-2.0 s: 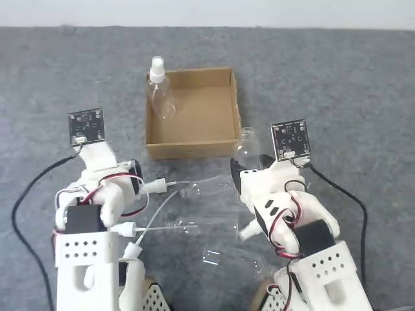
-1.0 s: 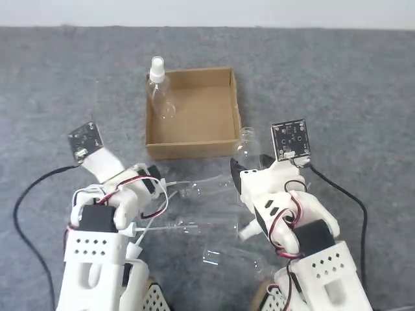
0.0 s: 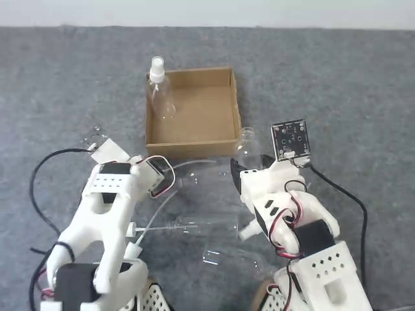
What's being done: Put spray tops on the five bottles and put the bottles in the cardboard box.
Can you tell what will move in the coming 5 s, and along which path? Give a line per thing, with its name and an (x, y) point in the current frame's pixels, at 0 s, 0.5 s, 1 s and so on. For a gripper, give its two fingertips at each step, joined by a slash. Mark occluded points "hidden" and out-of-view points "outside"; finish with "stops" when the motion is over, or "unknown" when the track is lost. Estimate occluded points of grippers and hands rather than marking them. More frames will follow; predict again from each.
white spray top with tube: (160, 172) (156, 169) (156, 169) (153, 177) (153, 180) (146, 192) (136, 193) (129, 178) (125, 163) (123, 164) (121, 162)
clear plastic bottle: (248, 159) (248, 159) (248, 159) (248, 159) (248, 159) (248, 159) (248, 159) (248, 159) (248, 159) (246, 162) (237, 171)
left gripper: (150, 184)/(136, 170) (143, 181)/(130, 168) (141, 180)/(131, 169) (138, 184)/(131, 176) (136, 186)/(132, 179) (132, 189)/(131, 182) (122, 184)/(124, 176) (114, 164)/(114, 159) (107, 140)/(103, 140) (97, 126)/(92, 134) (90, 125)/(83, 132)
right gripper: (231, 159)/(261, 155) (231, 159)/(261, 155) (231, 159)/(261, 155) (231, 159)/(261, 155) (231, 159)/(261, 155) (231, 159)/(261, 155) (231, 159)/(261, 155) (231, 159)/(261, 155) (231, 159)/(261, 155) (228, 162)/(258, 157) (220, 172)/(249, 164)

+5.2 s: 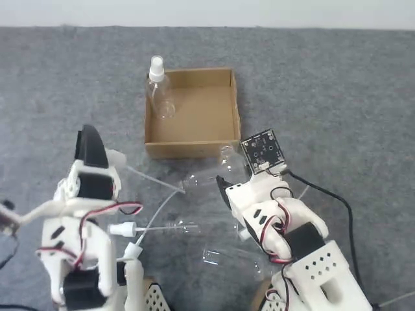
white spray top with tube: (121, 162) (115, 150) (123, 148) (131, 146) (142, 150) (152, 153) (161, 155) (166, 156) (173, 160) (184, 164) (192, 170)
clear plastic bottle: (234, 174) (233, 176) (227, 182) (221, 187) (221, 187) stops
left gripper: (88, 124)/(80, 132) (75, 113)/(66, 119) (82, 109)/(73, 115) (91, 107)/(82, 112) (108, 108)/(99, 112) (123, 109)/(114, 113) (134, 111)/(125, 115) (141, 114)/(131, 117) (151, 119)/(142, 121) (167, 125)/(158, 127) (179, 132)/(169, 133)
right gripper: (217, 176)/(246, 166) (217, 179)/(246, 167) (210, 187)/(236, 169) (204, 194)/(228, 171) (203, 194)/(227, 171) (203, 194)/(227, 171) stops

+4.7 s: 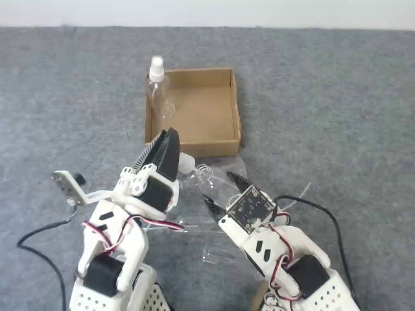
white spray top with tube: (189, 166) (194, 172) (198, 177) (201, 179) (202, 180) (201, 181) (201, 180) stops
clear plastic bottle: (220, 187) (217, 190) stops
left gripper: (173, 128)/(164, 130) (182, 134)/(173, 135) (190, 139)/(181, 140) (194, 144)/(185, 144) (196, 147)/(187, 147) (196, 149)/(187, 149) (207, 156)/(189, 154) (209, 153)/(179, 152) (200, 143)/(167, 147) (183, 135)/(152, 143) (161, 125)/(133, 139)

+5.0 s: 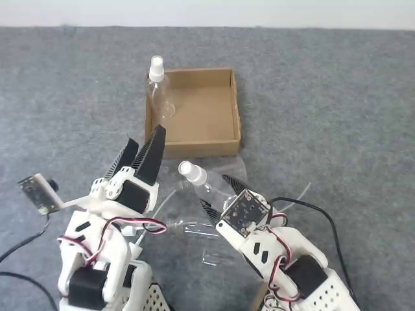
white spray top with tube: (200, 178) (200, 179) (200, 179) (196, 182) (200, 177) (204, 173) (210, 170) (224, 178) (231, 184) stops
clear plastic bottle: (216, 193) (217, 194) (217, 194) (213, 196) (215, 193) (218, 189) (221, 186) (224, 187) (225, 181) (225, 178) (225, 177)
left gripper: (161, 125)/(133, 139) (152, 118)/(126, 132) (163, 117)/(137, 130) (177, 121)/(151, 133) (184, 126)/(156, 136) (190, 130)/(161, 138) (199, 137)/(169, 142) (217, 152)/(186, 151) (229, 161)/(196, 157) (231, 164)/(199, 159) (226, 161)/(193, 157)
right gripper: (200, 199)/(222, 174) (201, 201)/(223, 177) (201, 201)/(223, 177) (196, 203)/(219, 179) (198, 199)/(222, 175) (200, 194)/(225, 170) (202, 190)/(229, 167) (204, 191)/(230, 168) (208, 189)/(233, 165) stops

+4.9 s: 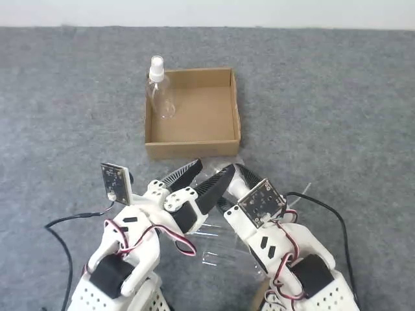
white spray top with tube: (234, 184) (232, 182) (232, 182) (232, 181) (235, 178) (238, 164) (223, 137) (199, 112) (176, 93) (160, 98) (156, 98)
clear plastic bottle: (225, 178) (224, 176) (224, 175) (224, 175) (225, 169) (223, 151) (212, 130) (193, 115) (174, 103) (167, 110) (163, 111)
left gripper: (233, 165)/(200, 159) (199, 144)/(168, 148) (164, 150)/(144, 153) (130, 155)/(119, 158) (109, 159)/(104, 161) (109, 159)/(104, 161) (106, 160)/(102, 162) (96, 161)/(92, 163) (83, 162)/(78, 165) stops
right gripper: (209, 186)/(236, 163) (208, 184)/(235, 163) (208, 183)/(235, 162) (208, 183)/(235, 162) (209, 177)/(238, 156) (207, 161)/(240, 137) (193, 138)/(227, 115) (176, 123)/(207, 101) (160, 113)/(187, 93) (154, 117)/(178, 100) (150, 117)/(174, 100)

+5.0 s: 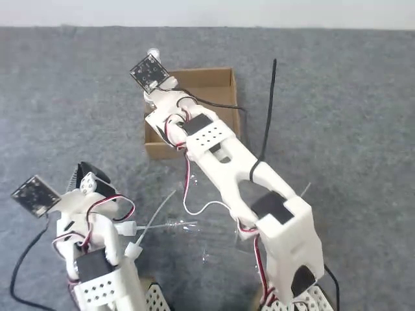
white spray top with tube: (156, 98) (153, 95) (156, 88) (157, 84) stops
right gripper: (150, 117)/(174, 100) (145, 113)/(172, 98) (146, 115)/(177, 96) (150, 119)/(180, 99) (153, 121)/(182, 101) (159, 124)/(187, 104) (167, 129)/(197, 108) (176, 134)/(206, 113) (188, 148)/(218, 126) (196, 167)/(219, 142) (204, 186)/(220, 159)

